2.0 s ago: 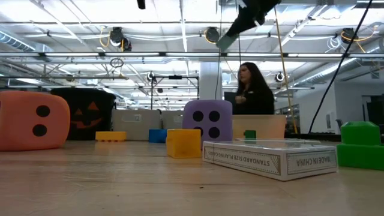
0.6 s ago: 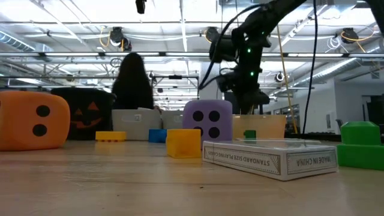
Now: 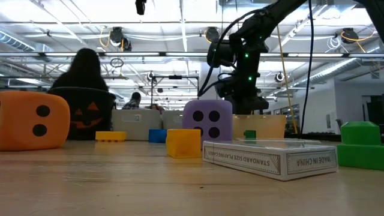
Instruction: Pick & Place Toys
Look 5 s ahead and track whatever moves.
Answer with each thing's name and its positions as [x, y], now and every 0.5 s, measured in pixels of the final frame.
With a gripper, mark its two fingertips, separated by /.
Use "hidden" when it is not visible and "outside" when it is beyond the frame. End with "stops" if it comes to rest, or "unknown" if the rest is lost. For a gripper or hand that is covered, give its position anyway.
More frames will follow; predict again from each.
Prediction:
robot's left gripper: outside outside outside outside outside outside outside outside outside outside [72, 9]/outside
robot's right gripper: [243, 120]/[241, 117] [236, 89]/[234, 86] [233, 44]/[234, 43] [228, 23]/[232, 25] [222, 12]/[226, 15] [222, 11]/[226, 15] [221, 9]/[225, 13] [219, 5]/[223, 9] stops

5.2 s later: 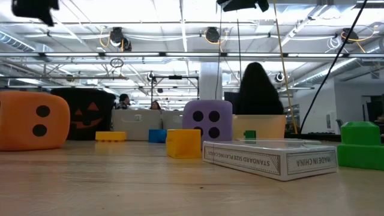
large orange die: [30, 121] [30, 121] [30, 121] [30, 121] [30, 121] [36, 121] stops
robot's left gripper: [51, 28]/[56, 13] [8, 65]/[20, 56] [15, 93]/[28, 82] [32, 95]/[45, 82] [25, 96]/[39, 76] [30, 113]/[44, 91] [37, 112]/[51, 89] [33, 116]/[47, 96] [35, 109]/[50, 89] [47, 98]/[61, 78] [49, 99]/[62, 80]
robot's right gripper: [219, 4]/[224, 11] outside/[221, 8] outside/[221, 9] outside/[221, 8] outside/[221, 9] outside/[221, 9] outside/[221, 9] outside/[221, 9] outside/[221, 9] outside/[221, 8] outside

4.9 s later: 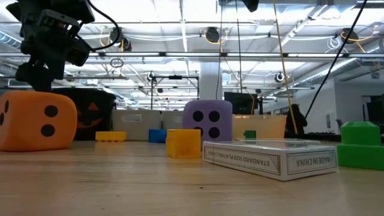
large orange die: [36, 121] [36, 121] [36, 121] [36, 121] [36, 121] [36, 121] [44, 121] [51, 121] [56, 118] [65, 112] [74, 104]
robot's left gripper: [49, 99]/[62, 80] [51, 99]/[63, 81] [42, 100]/[54, 82] [42, 104]/[52, 82] [38, 108]/[47, 87] [40, 105]/[50, 83] [45, 116]/[58, 90] [43, 117]/[54, 93] [48, 119]/[54, 106] [51, 114]/[57, 100] [71, 94]/[75, 83]

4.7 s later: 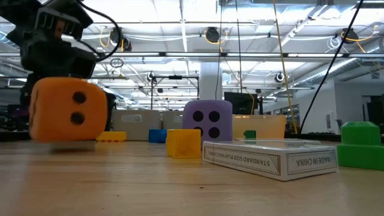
large orange die: [68, 109] [78, 100] [126, 48] [160, 7] [176, 3] [190, 11] [188, 23] [188, 40] [191, 65] [190, 86] [191, 99]
robot's left gripper: [62, 103]/[67, 89] [72, 93]/[76, 82] [114, 50]/[115, 37] [146, 12]/[144, 1] [164, 10]/[163, 0] [178, 13]/[177, 3] [177, 17]/[177, 8] [171, 43]/[172, 36] [181, 63]/[184, 57] [183, 77]/[187, 73] [186, 89]/[190, 88]
robot's right gripper: outside outside outside outside outside outside outside outside/[240, 5] [242, 2]/[246, 15] [250, 15]/[254, 25] [259, 15]/[262, 24]

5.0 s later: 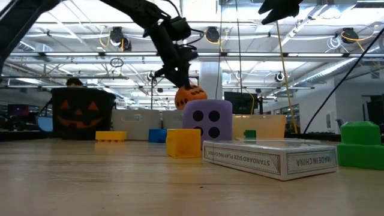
large orange die: [191, 99] [191, 106] [194, 112] hidden hidden hidden hidden hidden hidden hidden hidden
grey plastic basket: [191, 125] [191, 125] [192, 125] [193, 125] [197, 125] [200, 125] stops
translucent orange bin: [255, 128] [255, 128] [255, 128] [257, 128] [261, 128] [263, 128] stops
robot's left gripper: [186, 89]/[190, 88] [189, 95]/[192, 95] [193, 104]/[194, 106] [197, 104]/[197, 107] [202, 110]/[202, 114] [204, 110]/[204, 113] [205, 109]/[205, 115] [206, 87]/[209, 93] [214, 10]/outside outside outside
robot's right gripper: [259, 15]/[262, 24] [265, 19]/[269, 28] [267, 20]/[270, 29] [272, 30]/[277, 39] [271, 29]/[276, 39] [271, 29]/[276, 39] [271, 29]/[276, 39] [270, 28]/[275, 38] [263, 17]/[267, 27] [260, 12]/[265, 23] [259, 11]/[266, 25]

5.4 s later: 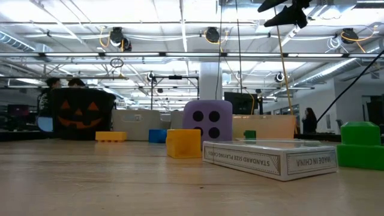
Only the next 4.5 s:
large purple die: [208, 124] [208, 124] [208, 124] [208, 124] [208, 124] [208, 124] [208, 124] [208, 124] [213, 123] [228, 124]
white playing card box: [278, 148] [278, 148] [278, 148] [278, 148] [278, 148] [278, 148] [278, 148] [278, 148] [286, 149] [304, 149]
large green toy block: [362, 146] [362, 146] [362, 146] [362, 146] [362, 146] [362, 146] [362, 146] [362, 146] [362, 146] [373, 146]
robot's left gripper: outside outside outside outside outside [190, 39]/[206, 14] [185, 89]/[205, 70] [182, 108]/[203, 93] [190, 114]/[210, 98] [199, 126]/[220, 107]
robot's right gripper: [258, 13]/[264, 26] [249, 13]/[255, 26] [247, 7]/[251, 23] outside/[252, 2] outside/[263, 3] [301, 17]/[289, 42] [299, 21]/[289, 45] [303, 24]/[293, 46] stops

